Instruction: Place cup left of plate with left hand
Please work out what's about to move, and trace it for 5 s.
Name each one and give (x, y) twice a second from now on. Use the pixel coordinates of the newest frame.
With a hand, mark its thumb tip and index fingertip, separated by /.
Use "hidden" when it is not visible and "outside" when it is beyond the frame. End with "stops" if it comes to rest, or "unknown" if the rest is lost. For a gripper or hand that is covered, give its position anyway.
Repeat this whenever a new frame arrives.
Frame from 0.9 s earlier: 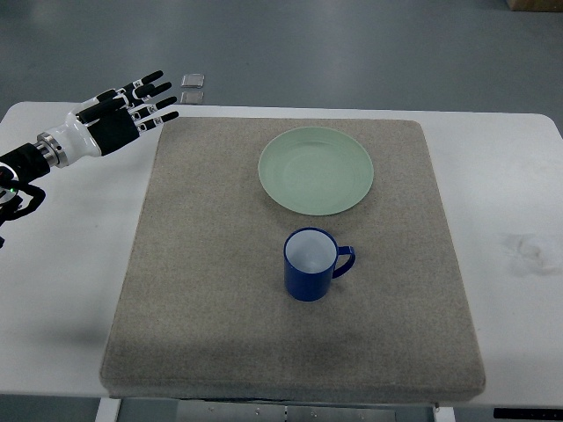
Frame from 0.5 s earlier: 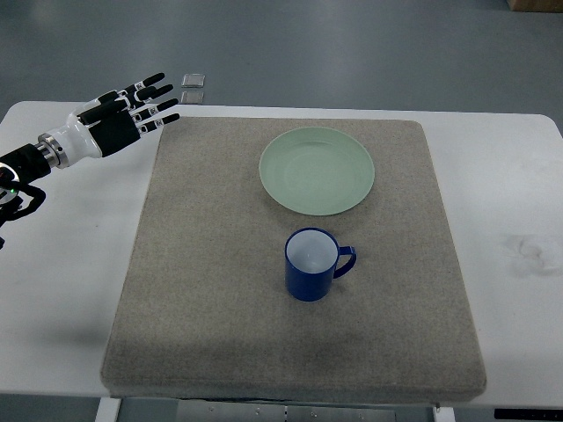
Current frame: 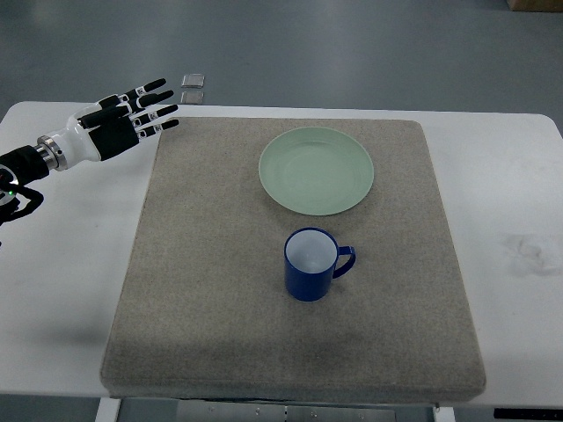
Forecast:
blue mug: (315, 264) (315, 264) (315, 264) (315, 264) (315, 264) (315, 264) (315, 264) (316, 265) (298, 239) (249, 193) (178, 138)
black and white robot hand: (156, 97)/(164, 82) (187, 161)/(203, 120) (219, 226)/(243, 158) (254, 274)/(285, 203) (280, 290)/(315, 220) (292, 291)/(325, 221) (302, 290)/(335, 220) (310, 290)/(341, 231) (297, 257)/(325, 209) (253, 204)/(271, 162) (189, 140)/(191, 101)

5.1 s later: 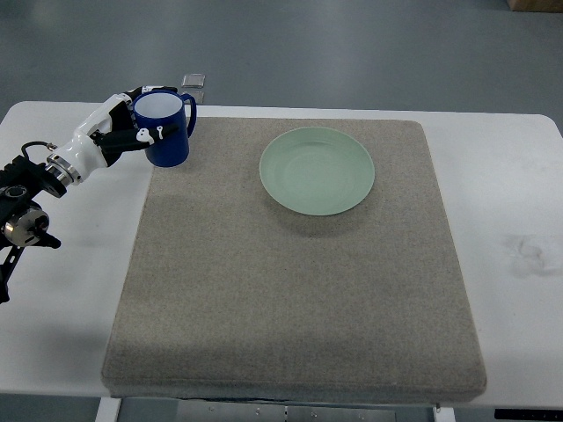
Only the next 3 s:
blue mug: (165, 127) (172, 143) (179, 159) (183, 170) stops
black and white robot hand: (176, 127)/(176, 90) (178, 137)/(173, 92) (181, 146)/(170, 94) (160, 133)/(150, 77) (124, 103)/(119, 59) (107, 63)/(113, 38) (100, 47)/(112, 30)

